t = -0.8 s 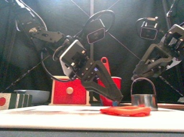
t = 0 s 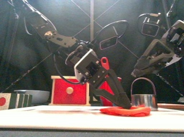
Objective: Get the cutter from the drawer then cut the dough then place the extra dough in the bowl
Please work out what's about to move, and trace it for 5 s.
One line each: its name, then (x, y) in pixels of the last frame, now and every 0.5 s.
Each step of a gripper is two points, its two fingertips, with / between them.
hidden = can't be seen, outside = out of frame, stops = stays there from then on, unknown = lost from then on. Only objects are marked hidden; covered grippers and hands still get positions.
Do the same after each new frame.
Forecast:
red-orange dough ring: (126, 111) (126, 111) (122, 106) (67, 66) (50, 76) (32, 85) (32, 85) (32, 85) (32, 86) (37, 82) (37, 83)
robot's left gripper: (114, 96)/(117, 95) (114, 98)/(116, 98) (103, 76)/(103, 73) (60, 50)/(58, 46) (39, 63)/(39, 61) (35, 74)/(35, 72) (39, 70)/(34, 72) (36, 73)/(29, 78) (37, 72)/(28, 78) (41, 67)/(34, 73) (39, 71)/(29, 78)
robot's right gripper: (138, 63)/(135, 73) (137, 64)/(134, 73) (138, 64)/(134, 74) (137, 67)/(135, 76) (137, 68)/(135, 77) (136, 67)/(134, 76) (138, 71)/(135, 79) (136, 70)/(134, 79) (135, 70)/(133, 79) (134, 72)/(132, 80) (134, 73)/(133, 81)

